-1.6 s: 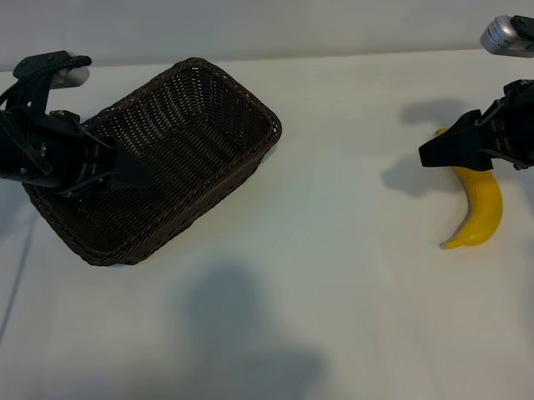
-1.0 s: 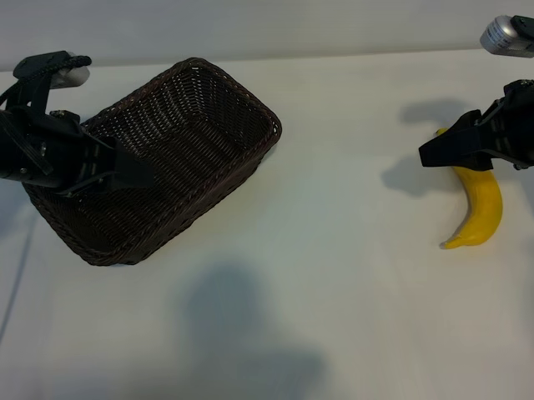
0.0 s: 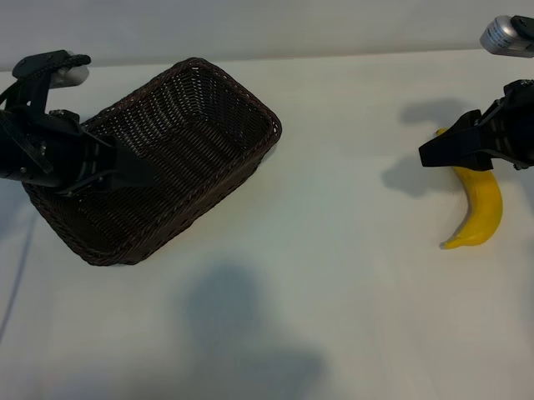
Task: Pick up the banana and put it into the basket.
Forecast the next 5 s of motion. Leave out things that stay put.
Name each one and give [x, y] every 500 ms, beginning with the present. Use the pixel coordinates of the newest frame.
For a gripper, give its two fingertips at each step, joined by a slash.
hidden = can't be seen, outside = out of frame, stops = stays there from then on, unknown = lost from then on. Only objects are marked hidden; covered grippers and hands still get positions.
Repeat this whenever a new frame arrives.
dark brown wicker basket: [155, 162] [155, 162] [155, 162] [155, 162] [155, 162] [155, 162] [155, 162] [160, 159] [167, 156] [187, 150] [201, 139]
robot's left gripper: [123, 175]/[150, 176] [93, 182]/[123, 173] [18, 203]/[55, 188] [15, 211]/[50, 189] [31, 231]/[65, 211] [41, 231]/[72, 208] [59, 235]/[86, 215] [69, 231]/[82, 221] [81, 227]/[92, 218] [89, 201]/[99, 195] [93, 142]/[104, 139]

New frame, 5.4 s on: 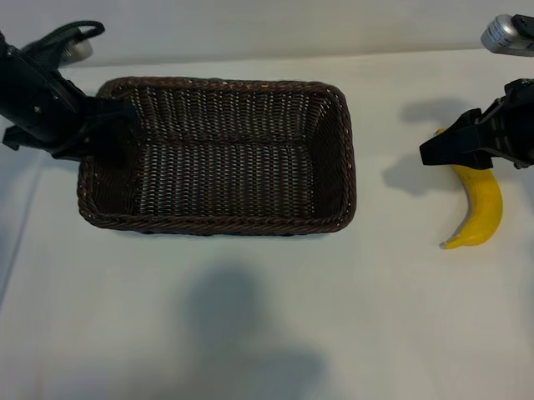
dark brown wicker basket: [219, 156] [249, 156] [269, 168] [277, 176] [279, 179] stops
robot's left gripper: [112, 160]/[122, 158] [145, 168]/[154, 165] [168, 180]/[177, 178] [181, 187]/[189, 185] [180, 187]/[190, 184] [167, 189]/[197, 182] [129, 171]/[162, 164] [17, 125]/[58, 122] outside/[3, 102] outside outside

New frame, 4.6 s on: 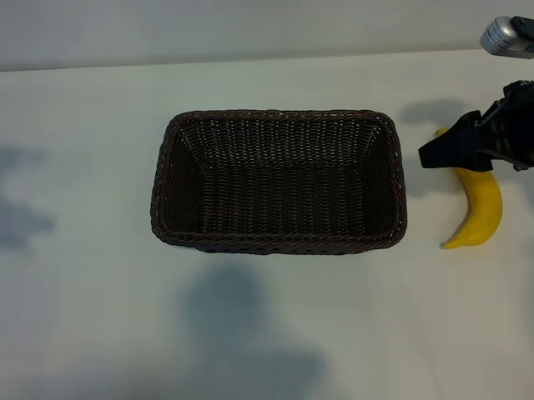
robot's right gripper: [427, 157]/[455, 153] [427, 157]/[455, 153] [427, 157]/[455, 153] [427, 155]/[456, 152] [435, 97]/[466, 98] [477, 114]/[518, 114] [486, 149]/[529, 145] [473, 173]/[512, 168] [467, 188]/[505, 183] stops

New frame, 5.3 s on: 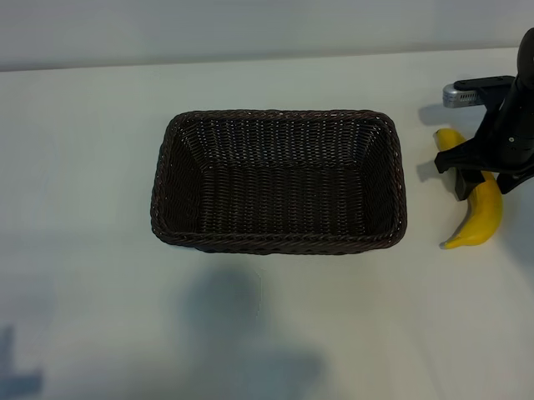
yellow banana: [477, 189] [485, 176] [503, 142] [436, 128] [349, 129] [308, 139] [297, 153] [291, 162] [291, 178] [290, 187] [291, 185]
robot's right gripper: [464, 196]/[500, 190] [475, 185]/[502, 181] [495, 147]/[525, 142] [424, 126]/[451, 116] [347, 134]/[361, 110] [289, 135]/[292, 105] [293, 163]/[295, 136] [293, 167]/[295, 141] [289, 181]/[294, 146] [289, 150]/[301, 114] [366, 86]/[396, 63]

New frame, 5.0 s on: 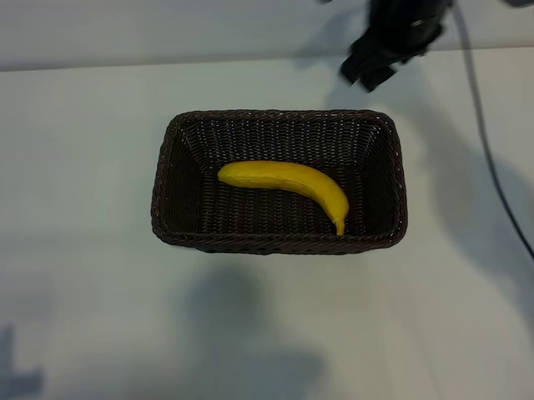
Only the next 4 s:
robot's right gripper: [366, 86]/[396, 63] [466, 62]/[508, 59] [501, 62]/outside outside outside outside outside outside outside

